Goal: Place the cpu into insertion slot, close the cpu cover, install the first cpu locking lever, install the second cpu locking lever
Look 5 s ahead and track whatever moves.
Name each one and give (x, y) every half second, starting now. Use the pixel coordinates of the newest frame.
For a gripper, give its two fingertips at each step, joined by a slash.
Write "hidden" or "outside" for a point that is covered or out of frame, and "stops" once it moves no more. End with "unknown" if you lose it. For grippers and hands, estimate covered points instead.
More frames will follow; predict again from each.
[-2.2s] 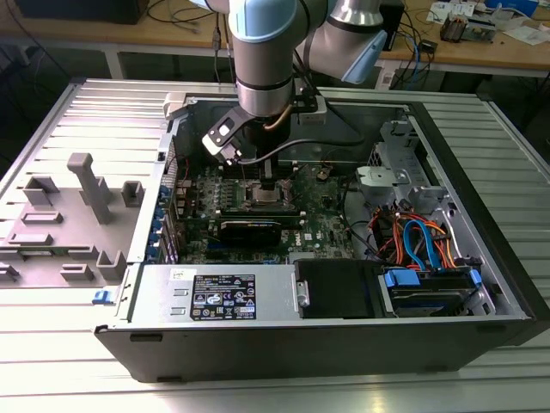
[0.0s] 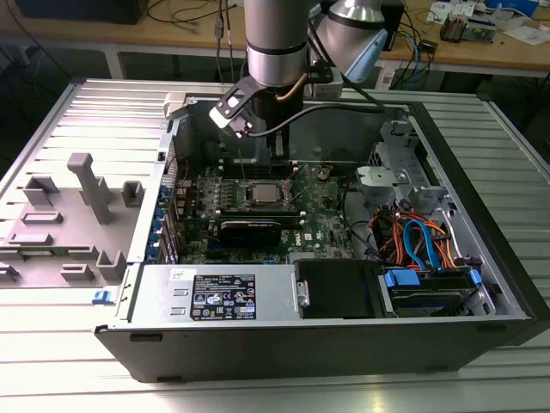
gripper: (277, 171)/(277, 171) (277, 170)/(277, 170) (277, 167)/(277, 167) (284, 165)/(284, 165) (300, 165)/(300, 165) (308, 165)/(308, 165) (324, 168)/(324, 168) (324, 173)/(324, 173) (321, 176)/(321, 176) (316, 176)/(316, 176) (315, 176)/(315, 176)

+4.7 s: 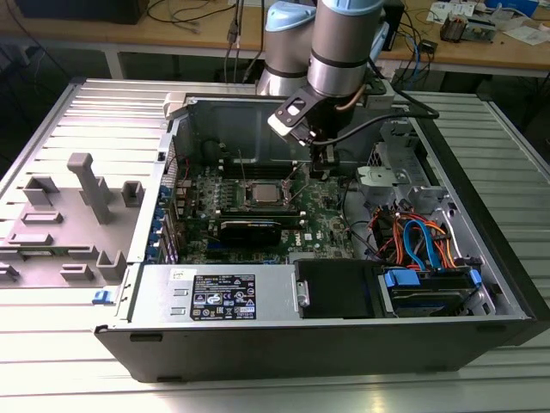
gripper: (315, 176)/(315, 176) (314, 176)/(314, 176) (314, 176)/(314, 176) (311, 176)/(311, 175) (308, 176)/(308, 175) (308, 176)/(307, 175) stops

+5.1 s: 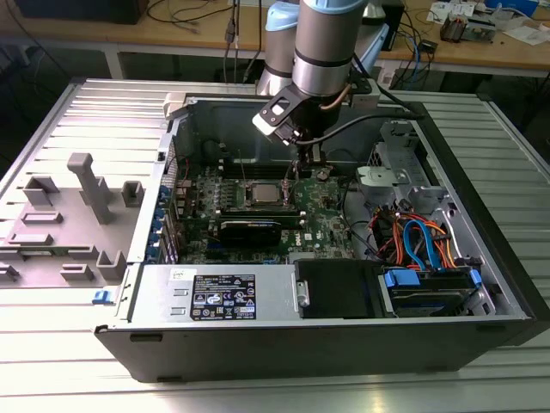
metal CPU cover: (288, 174) (287, 174) (286, 174) (284, 174) (279, 175) (272, 184) (266, 192) stops
metal CPU locking lever: (292, 188) (290, 187) (289, 187) (289, 187) (287, 186) (287, 186) (286, 186) (285, 186) (284, 186) (278, 187) (274, 188)
gripper: (303, 176)/(303, 175) (301, 176)/(301, 175) (299, 176)/(299, 175) (297, 176)/(297, 176) (295, 176)/(294, 176) (293, 176)/(293, 176) (293, 176)/(293, 176) (293, 176)/(293, 176) (288, 177)/(287, 176) (275, 177)/(275, 177) (263, 181)/(263, 180)

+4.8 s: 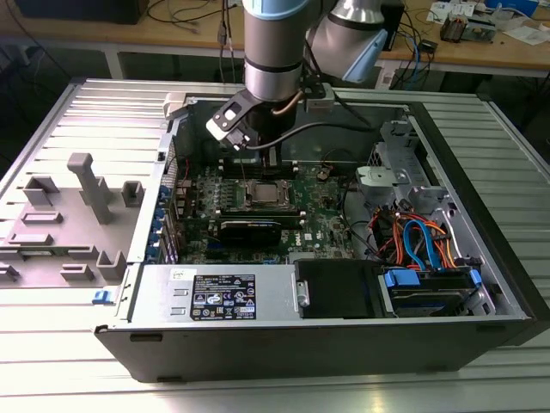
metal CPU locking lever: (275, 188) (273, 189) (271, 192) (268, 195) stops
gripper: (267, 179)/(267, 179) (261, 181)/(261, 181) (258, 183)/(258, 183) (254, 188)/(254, 188) (252, 191)/(252, 191) (252, 192)/(252, 192) (252, 188)/(252, 188) (257, 188)/(257, 188) (262, 188)/(262, 188) stops

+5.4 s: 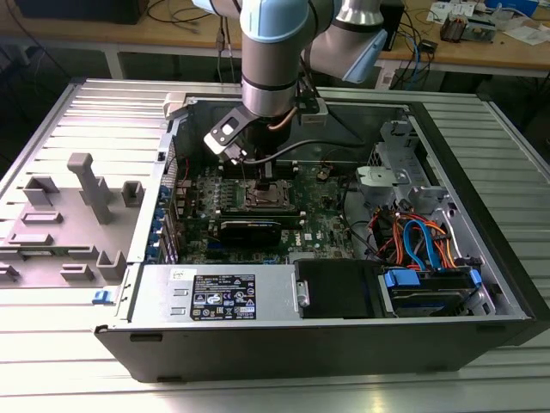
gripper: (263, 188)/(263, 188) (266, 188)/(266, 188) (269, 188)/(269, 188) (269, 188)/(269, 188) (269, 188)/(269, 188) (270, 184)/(270, 183) (271, 169)/(271, 169) (271, 164)/(271, 163) stops

